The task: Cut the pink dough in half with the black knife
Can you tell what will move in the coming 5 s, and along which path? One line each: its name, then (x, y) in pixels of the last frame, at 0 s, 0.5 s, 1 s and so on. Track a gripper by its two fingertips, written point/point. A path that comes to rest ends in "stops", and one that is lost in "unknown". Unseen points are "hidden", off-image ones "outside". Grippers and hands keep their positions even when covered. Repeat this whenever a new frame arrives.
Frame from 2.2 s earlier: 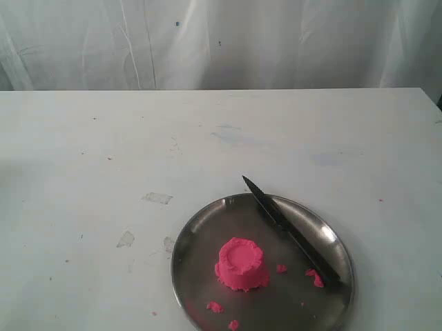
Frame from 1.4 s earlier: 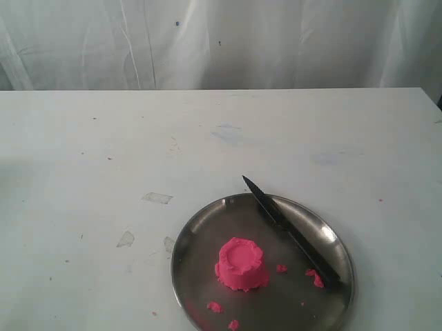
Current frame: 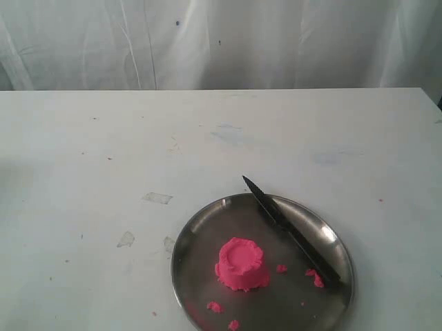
black knife: (292, 231) (292, 231) (292, 231) (292, 231) (292, 231) (292, 231) (292, 231) (295, 232) (309, 253) (319, 291) (316, 292)
robot's right gripper: outside outside outside (351, 196)/(351, 196) (298, 212)/(305, 209) (278, 244)/(305, 229) (290, 256)/(315, 242) (297, 256)/(309, 249) (324, 287)/(337, 279) outside/(351, 325) outside/(352, 328)

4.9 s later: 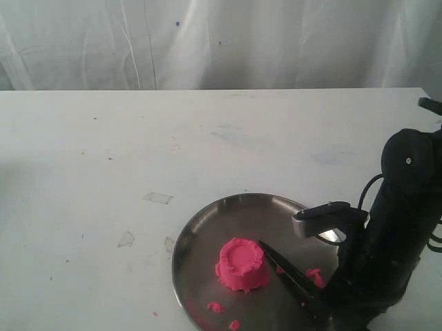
black knife: (317, 292) (311, 291) (311, 291) (311, 291) (311, 291) (311, 291) (311, 291) (300, 293) (301, 275) (294, 244) (269, 227)
robot's right gripper: outside/(351, 329) (328, 321)/(345, 311) (399, 265)/(421, 258) (326, 274)/(340, 276) (355, 283)/(376, 281) (328, 316)/(358, 320) outside outside (320, 327)/(330, 325) (315, 277)/(325, 273) (293, 285)/(302, 277)

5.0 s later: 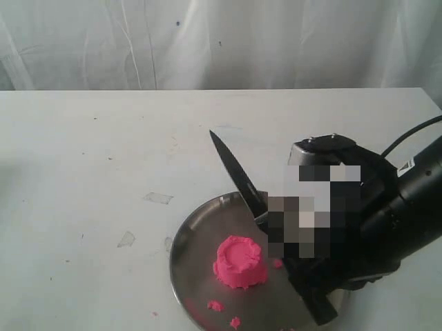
black knife: (269, 227) (254, 205) (246, 191) (266, 214) (293, 242) (271, 251) (270, 262) (270, 266) (274, 266) stops
robot's left gripper: outside outside outside (37, 164)/(40, 164) (176, 186)/(178, 188) (205, 155)/(206, 157) (212, 196)/(214, 197) (211, 195)/(213, 197) (218, 197)/(220, 198) (210, 202)/(212, 204) (211, 204)/(213, 206)
robot's right gripper: (293, 285)/(302, 277) (285, 290)/(294, 281) (245, 245)/(256, 242) (301, 267)/(311, 259) (324, 294)/(333, 285) (298, 300)/(307, 291) (296, 306)/(305, 296) (300, 313)/(309, 303) (308, 307)/(316, 295) stops

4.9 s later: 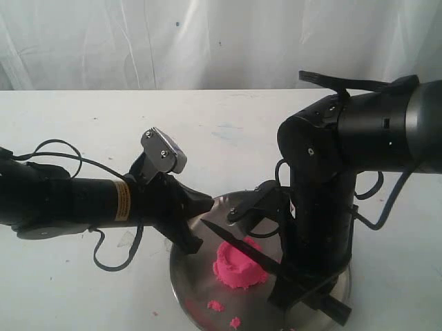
robot's left gripper: (210, 204)/(212, 205) (211, 205)/(213, 206) (208, 216)/(209, 218) (212, 221)/(213, 223) (211, 222)/(212, 223) (207, 228)/(209, 229) (209, 232)/(210, 233) (211, 196)/(212, 198) (198, 196)/(200, 198) (205, 175)/(207, 176) (212, 201)/(214, 202)
robot's right gripper: (311, 308)/(319, 296) (311, 309)/(319, 296) (311, 311)/(319, 299) (311, 312)/(319, 299) (310, 312)/(318, 300) (310, 319)/(318, 307) (310, 319)/(318, 307) (310, 319)/(318, 307) (307, 317)/(315, 305) stops

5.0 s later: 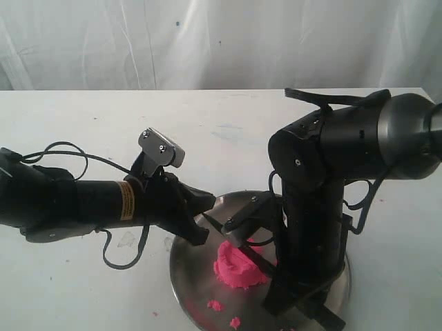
black knife: (274, 270) (272, 277) (271, 276) (267, 273) (262, 269) (256, 265) (252, 261) (251, 261) (249, 262) (244, 260) (238, 259)
pink dough: (240, 262) (240, 262) (240, 262) (220, 248) (220, 248) (220, 248) (220, 248) (220, 248) (219, 248) (216, 248) (213, 246)
round metal plate: (260, 264) (260, 264) (260, 264) (236, 253) stops
robot's left gripper: (212, 201)/(214, 202) (207, 218)/(209, 219) (200, 224)/(201, 225) (178, 199)/(180, 200) (187, 182)/(189, 183) (189, 182)/(191, 183) (197, 193)/(199, 194) (210, 200)/(211, 202) (203, 211)/(204, 212) (197, 216)/(198, 217) (196, 216)/(198, 218)
robot's right gripper: (306, 317)/(314, 306) (306, 317)/(314, 306) (303, 316)/(311, 304) (302, 316)/(310, 304) (297, 311)/(305, 300) (287, 303)/(295, 293) (282, 298)/(290, 287) (281, 297)/(289, 287) (278, 293)/(286, 283) (274, 291)/(282, 280) (265, 286)/(273, 276)

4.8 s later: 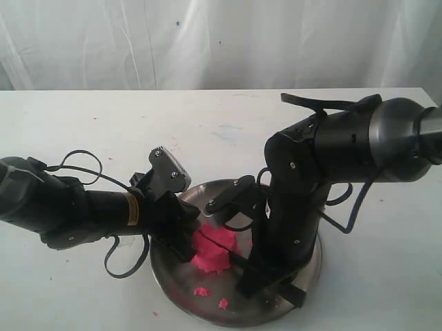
black knife: (240, 259) (237, 258) (235, 257) (234, 255) (233, 254) (233, 254) (232, 254) (233, 255) (237, 255) (247, 248) (244, 249)
pink dough: (213, 247) (213, 246) (213, 246) (213, 246) (213, 246) (213, 246) (213, 246) (213, 246) (214, 245) (221, 241) (222, 239)
robot's left gripper: (196, 216)/(198, 218) (196, 216)/(198, 218) (198, 217)/(200, 219) (195, 210)/(197, 212) (150, 184)/(152, 185) (60, 230)/(63, 231) (103, 227)/(105, 227) stops
robot's right gripper: (268, 289)/(276, 279) (264, 286)/(272, 276) (264, 288)/(272, 277) (262, 286)/(269, 276) (261, 285)/(268, 275) (260, 285)/(268, 275) (260, 288)/(268, 279) (260, 288)/(268, 279) (267, 284)/(275, 275) (274, 278)/(282, 268) (267, 281)/(276, 273)

